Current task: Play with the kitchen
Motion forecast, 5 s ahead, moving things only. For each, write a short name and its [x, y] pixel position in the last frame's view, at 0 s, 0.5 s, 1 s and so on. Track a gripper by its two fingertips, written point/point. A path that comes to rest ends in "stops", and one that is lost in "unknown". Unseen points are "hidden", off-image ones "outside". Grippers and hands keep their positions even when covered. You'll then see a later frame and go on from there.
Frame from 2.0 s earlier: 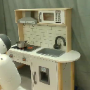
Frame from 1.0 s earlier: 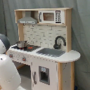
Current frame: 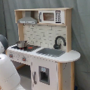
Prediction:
robot gripper: outside outside outside outside [1, 32]/[0, 39] [2, 28]/[0, 36] [4, 28]/[1, 35] [6, 28]/[2, 35] [6, 29]/[2, 37] [7, 30]/[3, 37] [9, 31]/[5, 38]

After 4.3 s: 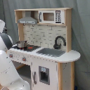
robot gripper: [7, 30]/[2, 37] [9, 31]/[4, 38] [11, 31]/[6, 38] [13, 33]/[8, 39] [15, 35]/[11, 41] [18, 36]/[13, 43] [19, 38]/[15, 44] [20, 39]/[16, 45] [21, 40]/[17, 46] [21, 41]/[17, 46] [21, 42]/[18, 46]

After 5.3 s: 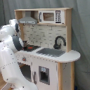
small steel pot: [22, 44] [21, 42] hidden hidden hidden hidden hidden hidden hidden hidden hidden
robot gripper: [20, 44]/[19, 45] [19, 42]/[19, 43] [19, 40]/[18, 41] [18, 38]/[17, 39] [18, 37]/[18, 38] [21, 37]/[20, 38] [23, 37]/[23, 38] [27, 37]/[26, 38] [30, 38]/[30, 39] [34, 38]/[34, 39] [38, 39]/[38, 40]

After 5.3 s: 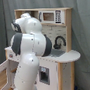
small steel pot: hidden hidden [47, 45] [48, 46] [49, 49] [50, 50] [50, 51] [49, 52] stops
robot gripper: [41, 40]/[40, 41] [43, 42]/[43, 43] [46, 44]/[45, 45] [47, 45]/[46, 46] [47, 48]/[47, 49] [48, 49]/[47, 51] [49, 49]/[46, 52] [48, 48]/[42, 53] [45, 46]/[39, 52] [43, 44]/[37, 50] [41, 41]/[35, 47]

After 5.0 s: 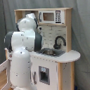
robot gripper: [41, 41]/[35, 47] [37, 40]/[31, 46] [33, 40]/[27, 46] [28, 39]/[22, 45] [22, 39]/[17, 45] [17, 41]/[13, 47] [14, 42]/[9, 48] [11, 44]/[6, 50] [8, 46]/[5, 52] [7, 48]/[3, 54] [6, 49]/[3, 55]

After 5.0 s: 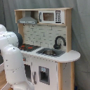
robot gripper: [6, 49]/[3, 55] [8, 50]/[5, 56] [10, 50]/[7, 56] [13, 50]/[10, 56] [16, 51]/[13, 57] [19, 52]/[16, 59] [22, 54]/[19, 60] [23, 55]/[20, 61] [24, 56]/[21, 62] [24, 56]/[21, 62] [25, 57]/[22, 63]

